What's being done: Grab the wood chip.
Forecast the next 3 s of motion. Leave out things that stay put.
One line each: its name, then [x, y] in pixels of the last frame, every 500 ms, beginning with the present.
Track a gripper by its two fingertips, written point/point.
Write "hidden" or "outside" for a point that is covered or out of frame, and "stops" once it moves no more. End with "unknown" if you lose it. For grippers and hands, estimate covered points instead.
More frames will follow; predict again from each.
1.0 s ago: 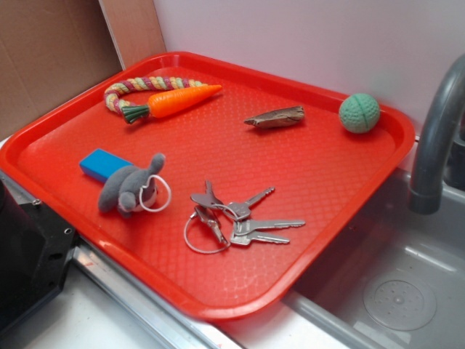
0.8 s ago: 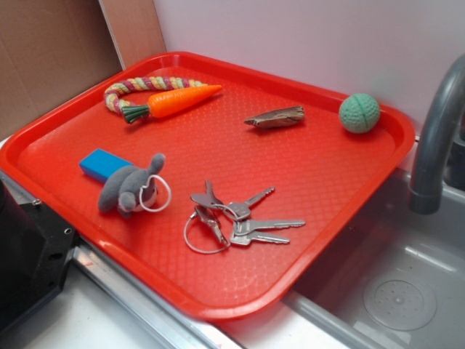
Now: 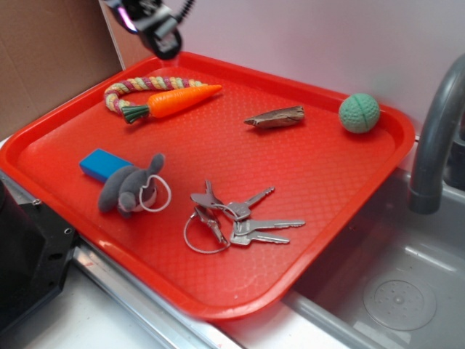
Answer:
brown wood chip: [276, 118] [276, 118] [276, 118] [276, 117] [277, 116] [263, 98] [207, 15]
robot's right gripper: [142, 35]/[169, 53] [161, 45]/[188, 63] [219, 98]/[241, 121] [241, 101]/[260, 124] [257, 116]/[273, 136] [249, 111]/[261, 125] [177, 40]/[200, 48]

